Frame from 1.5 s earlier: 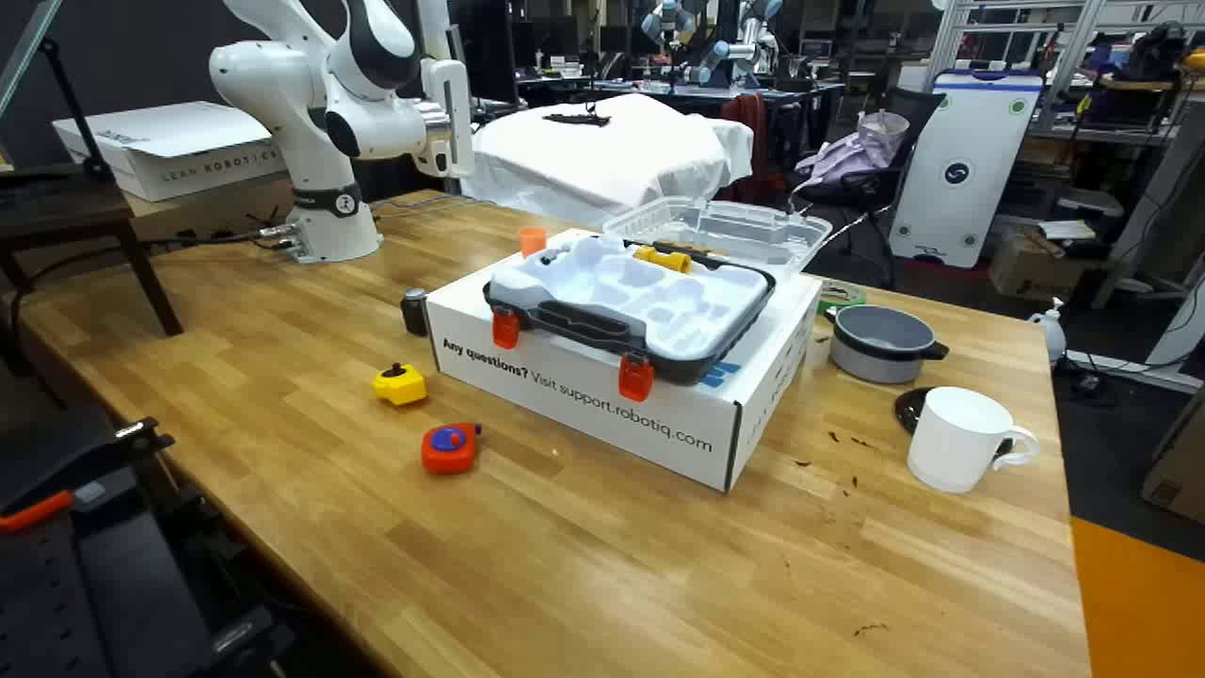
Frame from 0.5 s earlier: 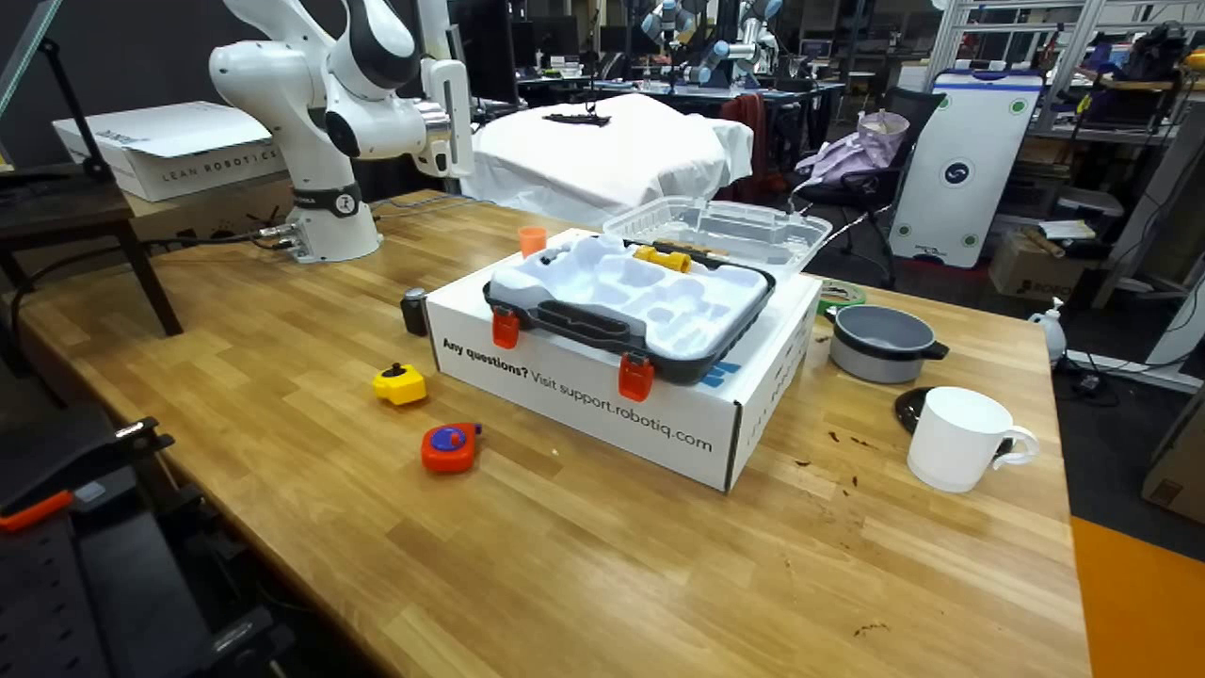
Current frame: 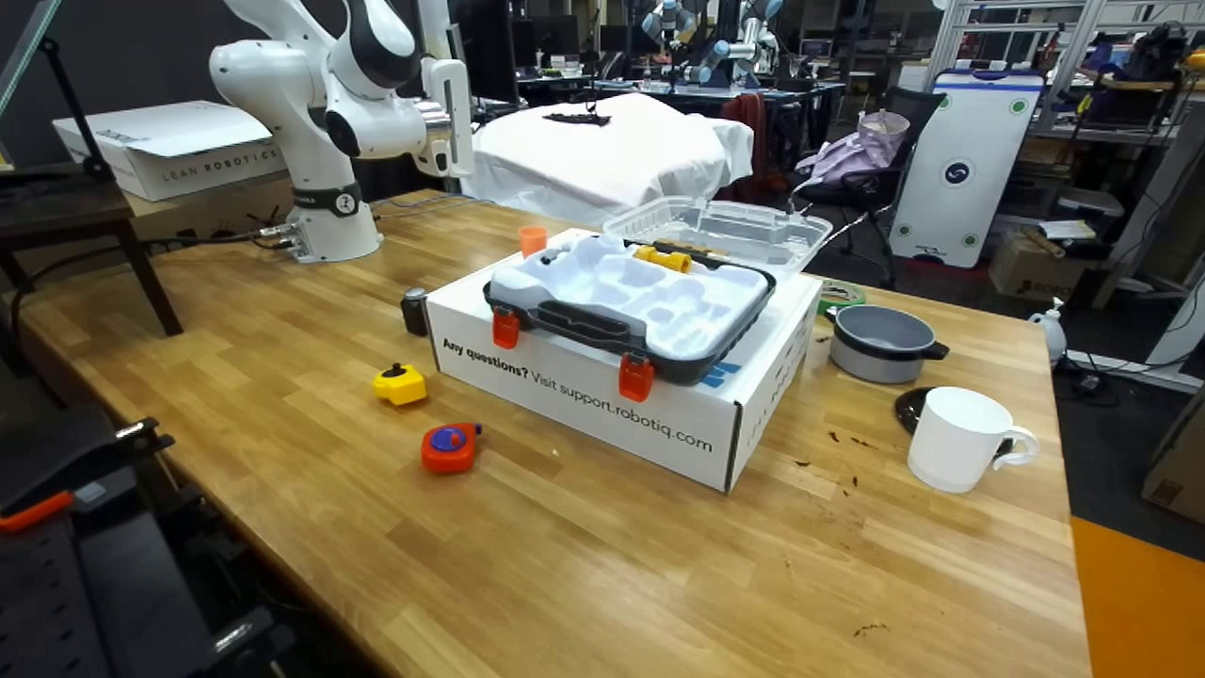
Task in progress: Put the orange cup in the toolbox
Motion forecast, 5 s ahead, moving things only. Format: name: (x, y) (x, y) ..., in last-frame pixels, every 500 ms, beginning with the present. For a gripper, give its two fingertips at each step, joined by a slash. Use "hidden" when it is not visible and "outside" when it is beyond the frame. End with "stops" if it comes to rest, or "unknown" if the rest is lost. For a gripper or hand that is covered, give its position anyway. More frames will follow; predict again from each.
gripper: outside (168, 15)/(132, 10) (174, 15)/(139, 10) (339, 9)/(294, 11) (372, 16)/(325, 16) (374, 21)/(327, 20) (443, 70)/(395, 67) (467, 101)/(420, 96) (466, 100)/(419, 95) (472, 104)/(425, 99) (509, 153)/(466, 142)

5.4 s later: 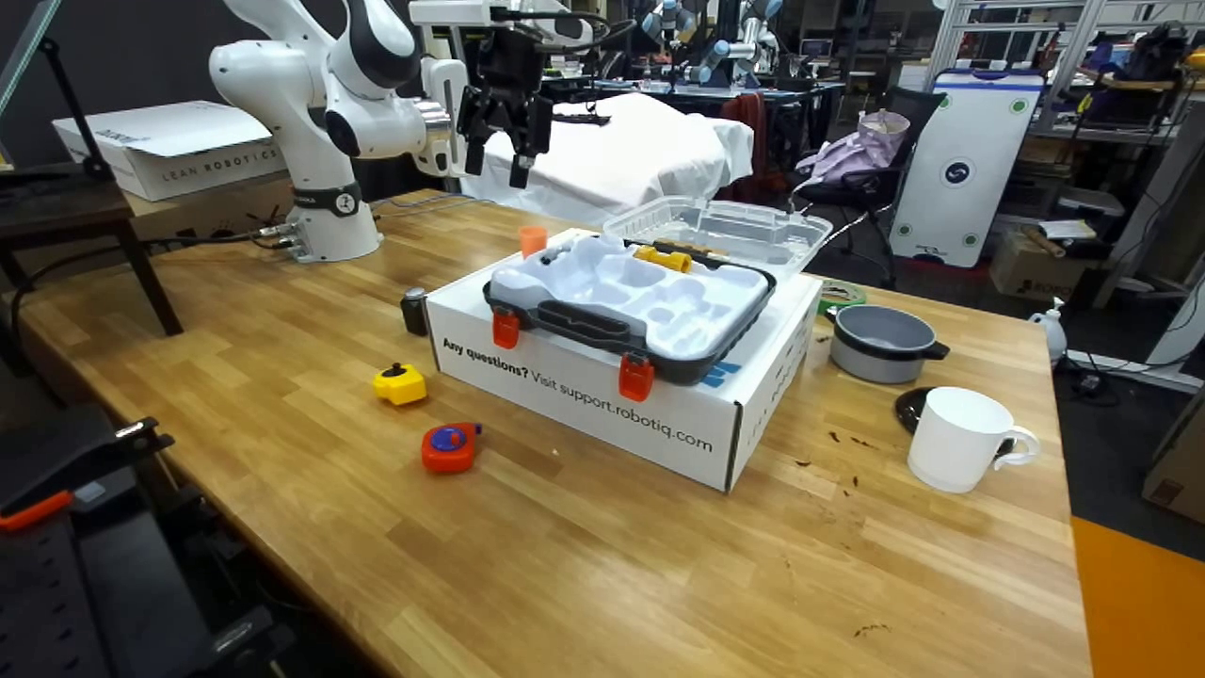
small orange cup: (533, 243) (533, 243) (533, 243) (533, 243) (533, 243) (533, 243) (533, 243) (531, 242) (529, 230) (552, 183) (570, 158)
gripper: (516, 186)/(474, 173) (518, 212)/(478, 197) (529, 228)/(489, 214) (545, 228)/(505, 214) (542, 236)/(503, 223) (546, 242)/(507, 229) (549, 241)/(509, 227) (535, 252)/(515, 244) (535, 241)/(518, 235) (555, 171)/(537, 167) (581, 155)/(562, 152)

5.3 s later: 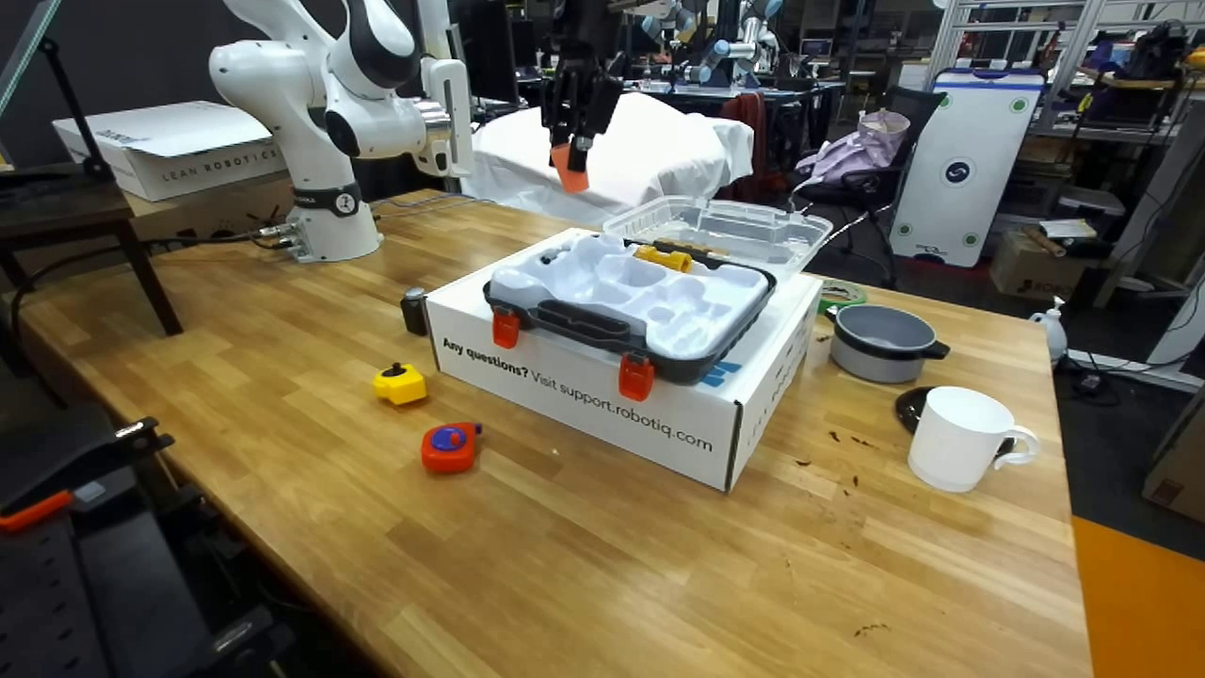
small orange cup: (570, 169) (578, 180) (575, 188) (578, 193) (580, 195) (578, 198) (576, 200) (579, 203) (587, 218) (592, 240) (593, 249)
gripper: (575, 171)/(558, 168) (582, 183)/(567, 179) (575, 193)/(561, 187) (579, 199)/(566, 192) (584, 200)/(572, 193) (576, 202)/(568, 195) (575, 204)/(567, 196) (574, 206)/(566, 199) (588, 222)/(581, 214) (587, 247)/(581, 238) (593, 252)/(588, 243)

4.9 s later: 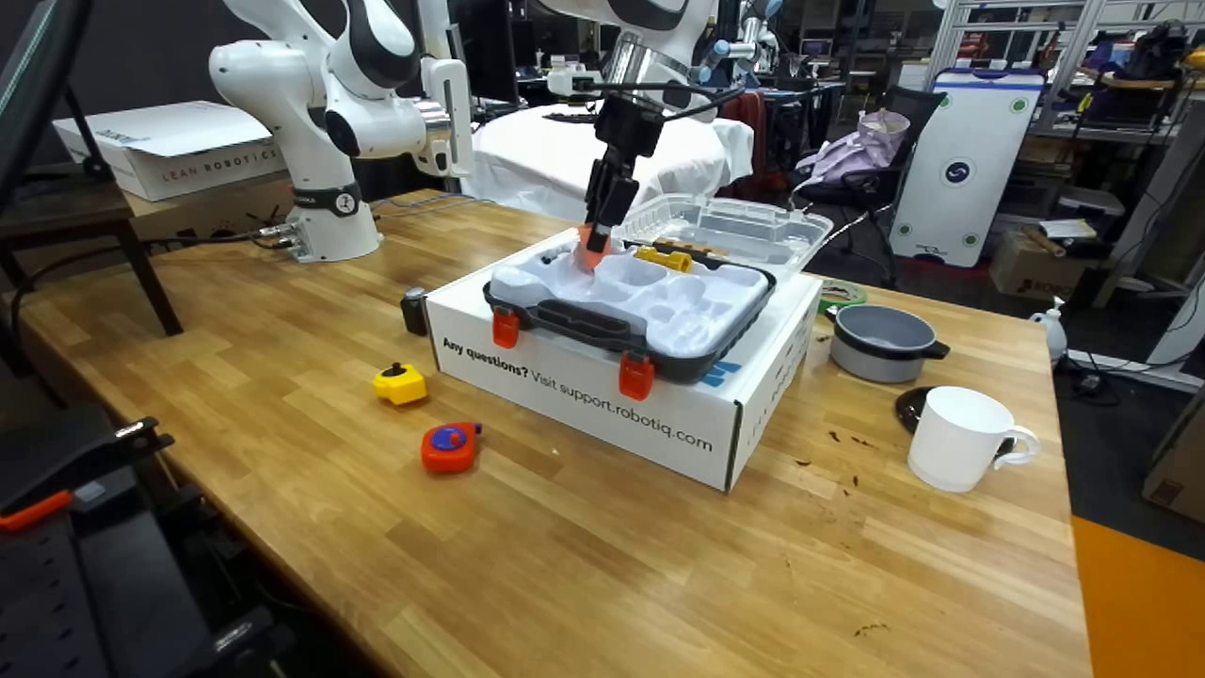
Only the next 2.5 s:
gripper: (592, 253)/(586, 244) (594, 253)/(589, 243) (606, 249)/(593, 230) (606, 180)/(588, 163) (548, 141)/(525, 131) (393, 146)/(387, 138)

